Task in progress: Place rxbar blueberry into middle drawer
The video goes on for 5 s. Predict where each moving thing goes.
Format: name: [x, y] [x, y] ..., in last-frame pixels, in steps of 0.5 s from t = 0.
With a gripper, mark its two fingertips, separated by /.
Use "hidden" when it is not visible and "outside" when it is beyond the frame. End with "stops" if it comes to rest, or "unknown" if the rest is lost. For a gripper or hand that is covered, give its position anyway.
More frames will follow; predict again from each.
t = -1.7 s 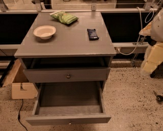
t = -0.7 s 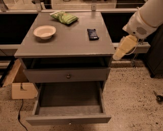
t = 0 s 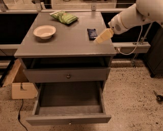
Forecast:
dark blue snack bar: [93, 35] [93, 35] [93, 35] [93, 35] [93, 35] [93, 35] [93, 35] [93, 34] [92, 34] [93, 33] [93, 30]
robot gripper with yellow fingers: [95, 42]/[101, 36] [93, 43]/[100, 36] [89, 42]/[96, 35] [83, 40]/[92, 33] [82, 40]/[92, 33] [82, 40]/[93, 33] [83, 39]/[93, 32] [86, 36]/[92, 32] [88, 35]/[92, 32] [89, 34]/[92, 30] [90, 30]/[94, 27]

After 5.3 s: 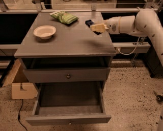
dark blue snack bar: [94, 27] [90, 27] [89, 36] [88, 48] [87, 56] [87, 65] [87, 82] [83, 97] [77, 103] [74, 103] [73, 104]
robot gripper with yellow fingers: [91, 28]/[94, 24] [87, 28]/[91, 24] [86, 38]/[89, 31] [85, 50]/[87, 41] [85, 59]/[86, 50] [84, 67]/[85, 58] [85, 84]/[85, 75] [80, 99]/[81, 91] [75, 106]/[76, 98] [72, 105]/[73, 98] [70, 106]/[72, 98]

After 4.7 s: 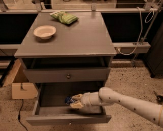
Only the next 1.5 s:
dark blue snack bar: [73, 103] [73, 105] [73, 108] [74, 110]
robot gripper with yellow fingers: [71, 105]/[72, 97] [70, 107]/[72, 98] [69, 108]/[72, 99] [76, 112]/[81, 92]

